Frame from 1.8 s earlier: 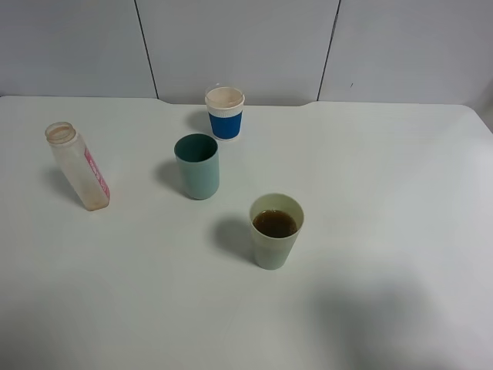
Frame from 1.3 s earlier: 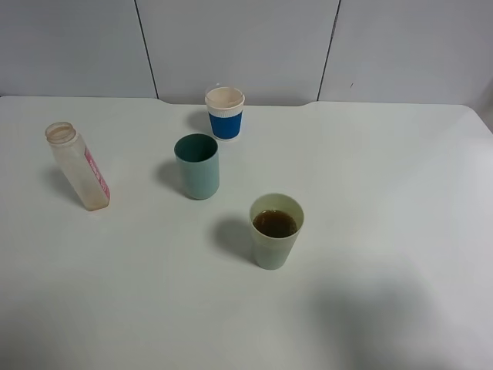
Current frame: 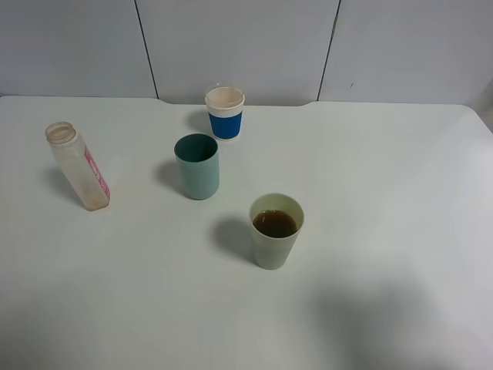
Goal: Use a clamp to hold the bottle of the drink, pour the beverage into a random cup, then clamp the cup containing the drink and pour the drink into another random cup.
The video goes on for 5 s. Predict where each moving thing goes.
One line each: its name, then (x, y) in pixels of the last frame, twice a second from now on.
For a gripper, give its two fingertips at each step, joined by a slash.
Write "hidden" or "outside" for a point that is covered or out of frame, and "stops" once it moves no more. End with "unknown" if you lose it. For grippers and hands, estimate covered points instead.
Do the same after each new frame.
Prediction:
black robot gripper: outside outside outside (414, 98)/(491, 54) (390, 100)/(467, 57) (348, 105)/(423, 62) (306, 109)/(379, 68) (275, 152)/(337, 100) (272, 198)/(326, 139) (285, 221)/(337, 163) (297, 243)/(347, 187)

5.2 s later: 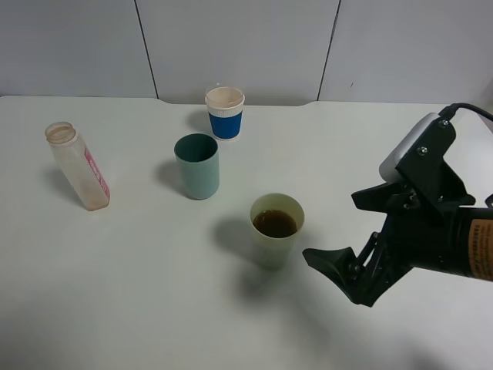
black robot gripper: (303, 254)/(352, 198) (303, 271)/(349, 216) (307, 292)/(349, 237) (308, 290)/(349, 234) (306, 289)/(344, 230) (307, 280)/(350, 226) (310, 275)/(357, 227) (309, 284)/(352, 233) (301, 286)/(340, 231) (293, 291)/(330, 233) (291, 290)/(324, 232)

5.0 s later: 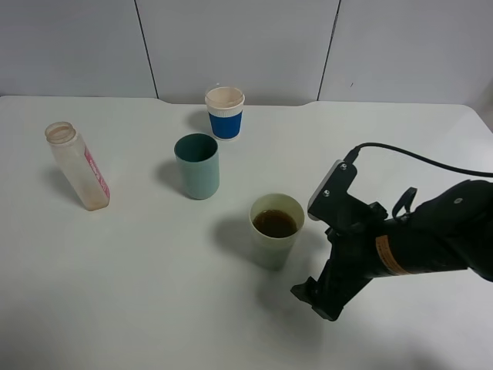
pale green cup: (275, 230) (275, 230) (275, 230) (275, 230) (275, 230) (273, 233) (269, 238) (268, 240) (278, 227) (291, 206) (303, 183)
black robot gripper: (291, 290)/(325, 232) (283, 288)/(311, 234) (277, 292)/(304, 237) (267, 267)/(298, 217) (252, 277)/(283, 224) (249, 285)/(279, 231) (248, 283)/(273, 239) (250, 273)/(271, 240) (256, 257)/(280, 228) (265, 232)/(294, 206) (273, 205)/(305, 183)

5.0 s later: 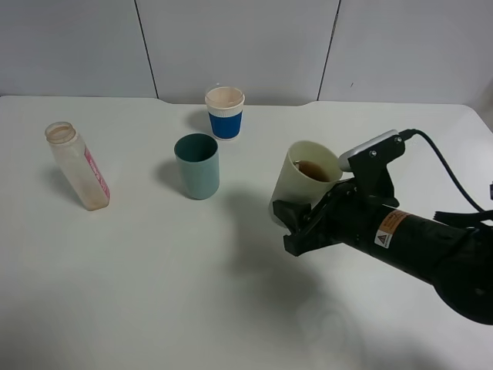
pale green cup: (303, 183) (279, 177) (255, 164) (241, 127) (259, 108) (261, 102) (237, 104) (225, 98) (227, 95) (225, 95) (219, 96)
black robot gripper: (273, 205)/(305, 183) (253, 203)/(281, 178) (232, 192)/(258, 166) (221, 159)/(246, 133) (245, 139)/(267, 113) (252, 133)/(270, 104) (234, 133)/(247, 101) (227, 125)/(237, 93) (230, 123)/(238, 91) (228, 124)/(235, 90) (223, 126)/(229, 90)

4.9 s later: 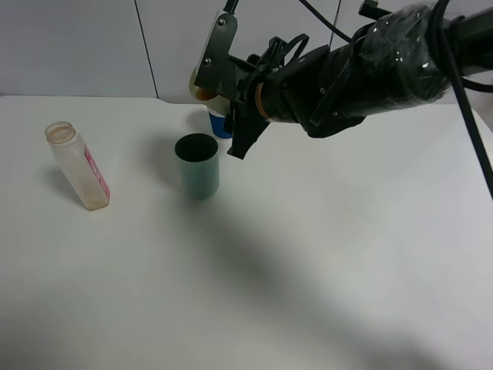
pale green cup: (220, 96) (216, 95) (210, 93) (207, 92) (209, 92) (213, 90) stops
black robot gripper: (223, 126)/(230, 90) (220, 128)/(225, 90) (213, 128)/(217, 86) (211, 127)/(214, 81) (213, 126)/(216, 78) (222, 123)/(220, 73) (227, 121)/(220, 70) (230, 120)/(222, 67) (233, 118)/(219, 66) (236, 117)/(218, 66) (237, 116)/(217, 66)

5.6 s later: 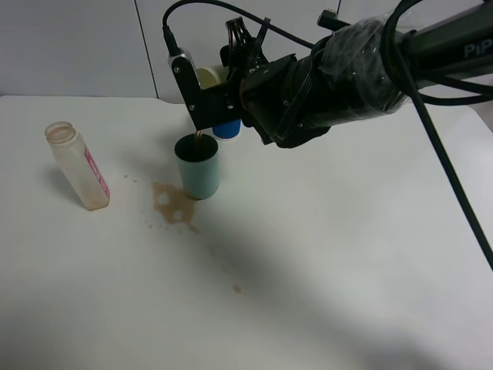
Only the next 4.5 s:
pale green cup: (216, 89) (216, 91) (211, 93) (206, 101) (206, 104) (208, 90) (227, 57) (241, 34) (253, 36) (279, 59)
black robot gripper: (240, 114)/(216, 66) (241, 113)/(213, 66) (239, 116)/(207, 69) (236, 119)/(198, 76) (240, 114)/(195, 79) (226, 120)/(211, 69) (230, 89)/(235, 51) (232, 70)/(250, 39) (236, 77)/(258, 48) (255, 89)/(282, 65)

